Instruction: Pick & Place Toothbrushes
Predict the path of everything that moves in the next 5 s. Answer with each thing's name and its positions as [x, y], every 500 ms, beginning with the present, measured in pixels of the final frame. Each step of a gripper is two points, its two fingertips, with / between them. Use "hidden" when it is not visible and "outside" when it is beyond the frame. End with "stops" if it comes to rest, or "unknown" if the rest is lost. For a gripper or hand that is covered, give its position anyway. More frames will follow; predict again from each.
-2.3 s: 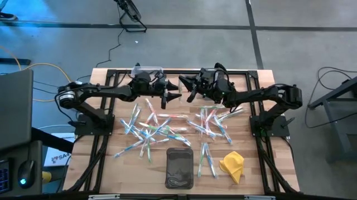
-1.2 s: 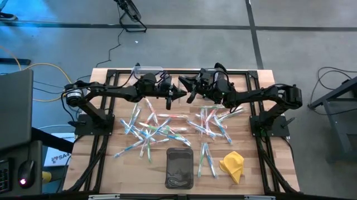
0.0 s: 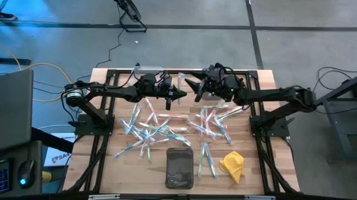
green wrapped toothbrush: [180, 89] [166, 76] [152, 67] [147, 69] [146, 76] [144, 79] [144, 80] stops
robot's left gripper: [187, 94]/[187, 94] [173, 78]/[173, 79] [156, 70]/[156, 70] [150, 71]/[150, 71] [148, 74]/[148, 74] [146, 74]/[147, 74] [146, 73]/[148, 76] [147, 75]/[149, 76] [148, 75]/[149, 76] [150, 72]/[151, 73] [151, 71]/[151, 72]
robot's right gripper: [186, 78]/[190, 72] [201, 77]/[204, 71] [201, 78]/[204, 74] stops

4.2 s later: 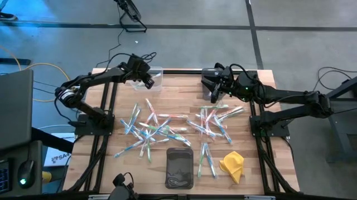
robot's left gripper: [150, 76]/[151, 77] [148, 70]/[150, 71] [154, 75]/[154, 76] [160, 86]/[160, 88] [162, 93]/[163, 94] [162, 95]/[163, 97] [164, 99]/[165, 102] [165, 106]/[165, 109] [165, 109]/[165, 113] [167, 114]/[167, 118] [166, 114]/[166, 117]

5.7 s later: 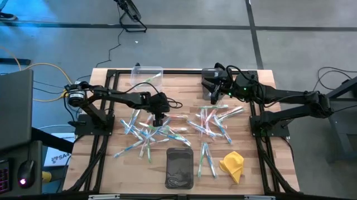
pink wrapped toothbrush: [172, 116] [172, 116] [173, 116] [173, 116] [173, 116] [173, 116] [173, 116] [173, 116] [173, 113] [173, 101] [175, 87]
robot's left gripper: [166, 112]/[166, 116] [166, 113]/[166, 116] [164, 114]/[164, 117] [163, 115]/[163, 118] [164, 115]/[164, 119] [164, 115]/[164, 119] [164, 115]/[164, 119] [164, 115]/[164, 119] [164, 117]/[164, 118] [162, 109]/[162, 110] [168, 91]/[168, 92]
robot's right gripper: [202, 83]/[204, 79] [202, 83]/[204, 79] [202, 83]/[204, 79] [202, 83]/[204, 79] [202, 83]/[204, 79] [202, 83]/[204, 80] [202, 84]/[204, 80] [213, 64]/[216, 61] [202, 76]/[204, 73] [200, 79]/[203, 75] [200, 80]/[203, 76]

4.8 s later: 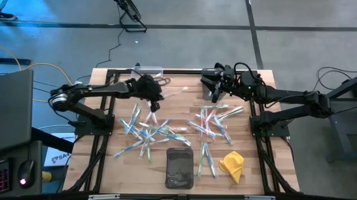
pink wrapped toothbrush: [172, 94] [177, 80] [177, 78] [181, 83] [181, 83] [182, 83] [184, 83] [188, 84] [190, 86] [189, 93] [189, 106]
robot's left gripper: [164, 97]/[164, 98] [172, 85]/[172, 85] [172, 86]/[172, 86] [175, 91]/[175, 91] [175, 91]/[175, 92] [175, 91]/[175, 93] [174, 87]/[174, 93] [165, 75]/[166, 81] [163, 72]/[165, 77] stops
robot's right gripper: [200, 80]/[203, 76] [195, 83]/[197, 79] [182, 82]/[183, 77] [180, 82]/[182, 77] [181, 80]/[181, 80] [181, 81]/[181, 81] [181, 82]/[181, 82] [188, 81]/[188, 81] [189, 82]/[189, 82] [187, 90]/[187, 89] [186, 102]/[186, 102]

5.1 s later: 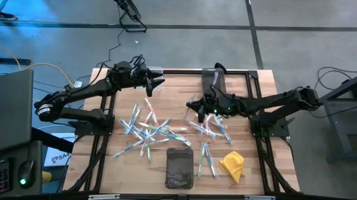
pink wrapped toothbrush: [189, 108] [189, 123] [185, 140] [181, 157] [184, 163] [182, 166] [181, 167] stops
robot's left gripper: [163, 75]/[165, 80] [161, 80]/[163, 85] [161, 81]/[163, 85] [159, 84]/[161, 88] [158, 86]/[160, 91] [158, 86]/[160, 90] [157, 86]/[160, 91] [155, 89]/[158, 93] stops
robot's right gripper: [187, 105]/[187, 105] [187, 119]/[188, 119] [183, 135]/[183, 135] [176, 155]/[177, 155] [180, 158]/[180, 158] [179, 159]/[179, 158] [180, 161]/[180, 159] [180, 164]/[181, 160] [183, 150]/[183, 148] [190, 125]/[190, 124] [192, 114]/[192, 114]

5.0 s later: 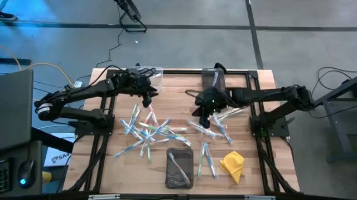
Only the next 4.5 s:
green wrapped toothbrush: hidden hidden [213, 107] [213, 107] [213, 107] [213, 107] [213, 107] [212, 107] [212, 104] [210, 92]
robot's right gripper: [192, 114]/[192, 114] [195, 101]/[195, 101] [206, 103]/[206, 103] [212, 102]/[212, 102] [210, 107]/[211, 105] [210, 108]/[212, 103] [208, 109]/[209, 104] [208, 109]/[209, 106] [206, 106]/[206, 105] [202, 86]/[202, 85]

